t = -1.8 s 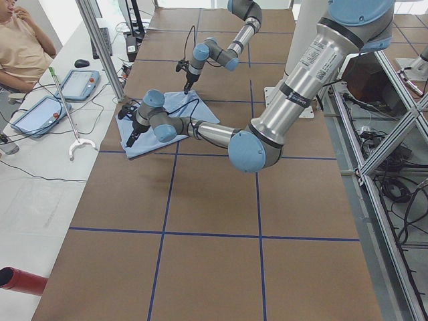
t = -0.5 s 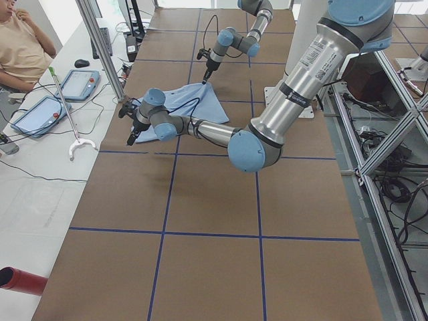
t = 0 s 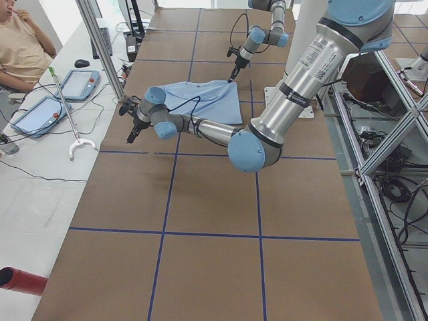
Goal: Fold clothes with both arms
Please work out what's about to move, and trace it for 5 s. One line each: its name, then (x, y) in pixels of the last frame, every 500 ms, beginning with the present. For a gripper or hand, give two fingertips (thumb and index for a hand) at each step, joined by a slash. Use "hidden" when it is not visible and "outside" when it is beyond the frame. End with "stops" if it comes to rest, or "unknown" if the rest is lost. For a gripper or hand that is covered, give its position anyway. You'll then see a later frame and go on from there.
hand on the left: (10, 3)/(14, 1) (10, 3)/(14, 1) (10, 3)/(14, 1) (10, 3)/(14, 1) (10, 3)/(13, 1) (9, 3)/(13, 1) (7, 4)/(10, 1) (5, 4)/(8, 1) stops
robot's right gripper: (230, 84)/(230, 83) (225, 82)/(225, 76) (218, 87)/(217, 82) (204, 95)/(203, 91) (201, 98)/(201, 94) (201, 99)/(201, 95) (203, 99)/(202, 97) (202, 98)/(202, 98) (202, 93)/(202, 93) (206, 85)/(206, 85) (206, 85)/(206, 85)

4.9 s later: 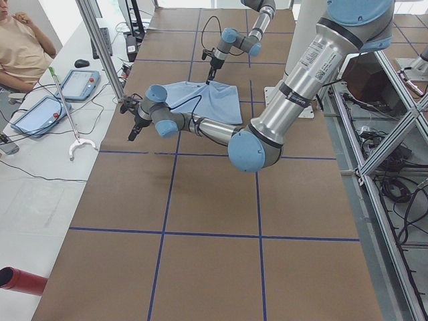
hand on the left: (3, 4)/(5, 1) (2, 5)/(3, 1) (1, 6)/(2, 2) (1, 6)/(2, 2) (1, 6)/(2, 2) (1, 6)/(2, 2) (1, 6)/(1, 2) (1, 6)/(1, 2) (1, 6)/(1, 2) (9, 17)/(11, 13) (20, 30)/(22, 27)
hand on the right: (14, 17)/(11, 14) (15, 17)/(13, 14) (16, 17)/(14, 14) (16, 17)/(14, 14) (16, 18)/(14, 15) (17, 20)/(15, 18) (18, 23)/(16, 21) (20, 27)/(19, 28) (23, 31)/(23, 35) stops
robot's left gripper: (131, 140)/(139, 128) (131, 140)/(140, 128) (132, 140)/(140, 128) (132, 140)/(140, 127) (133, 140)/(141, 127) (133, 140)/(141, 127) (134, 140)/(141, 127) (134, 139)/(142, 127) (135, 139)/(142, 126) (138, 136)/(146, 123) (172, 127)/(176, 112)
robot's right gripper: (207, 85)/(207, 85) (206, 84)/(207, 81) (219, 88)/(219, 83) (224, 91)/(224, 88) (226, 92)/(226, 88) (227, 92)/(226, 89) (226, 89)/(226, 89) (230, 83)/(230, 83) (232, 83)/(232, 83) (226, 81)/(227, 76) (223, 74)/(224, 70)

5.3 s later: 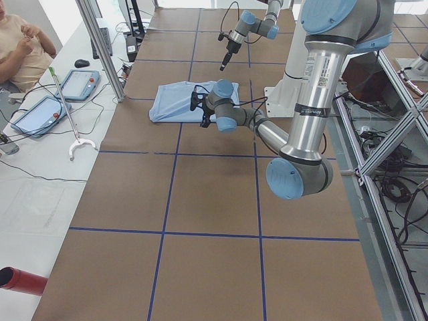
hand on the left: (27, 40)/(31, 37) (27, 40)/(30, 38) (26, 41)/(30, 38) (27, 41)/(31, 39) (28, 41)/(32, 40) (26, 39)/(29, 37) (23, 39)/(27, 36) (21, 38)/(26, 36) stops
robot's left gripper: (201, 125)/(202, 109) (230, 126)/(228, 111) (239, 122)/(237, 112) (239, 121)/(237, 115) (239, 122)/(237, 115) (238, 118)/(238, 117) stops
robot's right gripper: (221, 72)/(223, 69) (219, 71)/(221, 68) (218, 71)/(221, 68) (218, 72)/(221, 69) (218, 72)/(221, 69) (218, 74)/(221, 71) (221, 79)/(226, 75) (225, 85)/(230, 80) (227, 88)/(231, 83) (227, 90)/(230, 86) (227, 90)/(229, 87)

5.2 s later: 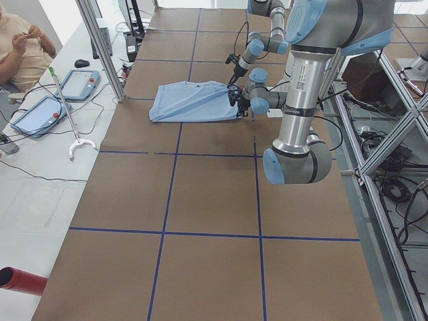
light blue shirt: (197, 102) (196, 102) (199, 101) (205, 99) (206, 98) (203, 100) stops
robot's left gripper: (238, 116)/(238, 116) (238, 113)/(238, 112) (243, 96)/(243, 96) (245, 84)/(245, 83) (222, 86)/(222, 85) (202, 93)/(202, 92) (187, 102)/(187, 102) (183, 111)/(183, 111) (182, 113)/(182, 110) (176, 115)/(179, 103) (175, 116)/(179, 103)
robot's right gripper: (228, 89)/(229, 88) (228, 86)/(228, 86) (234, 70)/(234, 70) (239, 62)/(240, 61) (227, 63)/(227, 63) (210, 70)/(210, 70) (197, 79)/(197, 79) (191, 81)/(191, 81) (188, 81)/(191, 78) (189, 83)/(195, 76) (203, 95)/(205, 85)

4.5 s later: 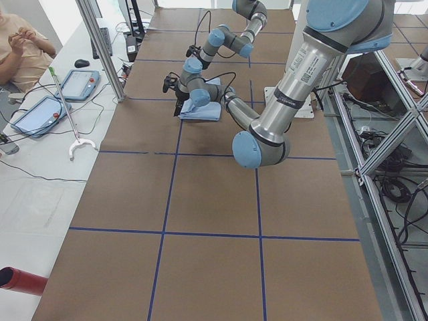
hand on the left: (16, 37)/(21, 34) (16, 37)/(21, 34) (17, 37)/(21, 34) (18, 37)/(22, 34) (19, 37)/(23, 34) (20, 37)/(24, 35) (21, 38)/(25, 35) (22, 39)/(26, 36) stops
robot's right gripper: (190, 84)/(196, 76) (203, 95)/(205, 85) (198, 95)/(199, 84) (180, 87)/(182, 76) (163, 78)/(166, 68) (171, 83)/(174, 74) (190, 90)/(192, 81) (198, 92)/(199, 84) (200, 93)/(201, 87) (199, 91)/(200, 88) (194, 86)/(194, 85)

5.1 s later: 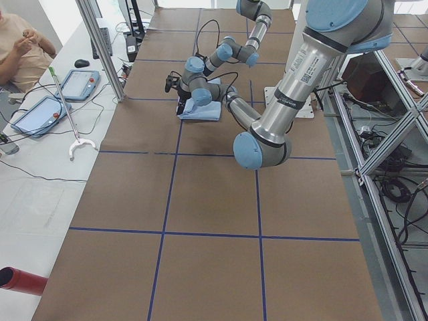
light blue shirt: (201, 100) (197, 99) (194, 98) stops
robot's left gripper: (178, 114)/(181, 101) (178, 114)/(181, 101) (180, 116)/(183, 103) (190, 114)/(191, 102) (189, 114)/(190, 104) (185, 117)/(185, 106) (168, 123)/(169, 112) (157, 120)/(159, 109) (168, 115)/(171, 104) (177, 117)/(180, 106) (173, 122)/(176, 112)
robot's right gripper: (192, 84)/(192, 84) (179, 81)/(179, 81) (170, 79)/(172, 75) (163, 72)/(167, 63) stops

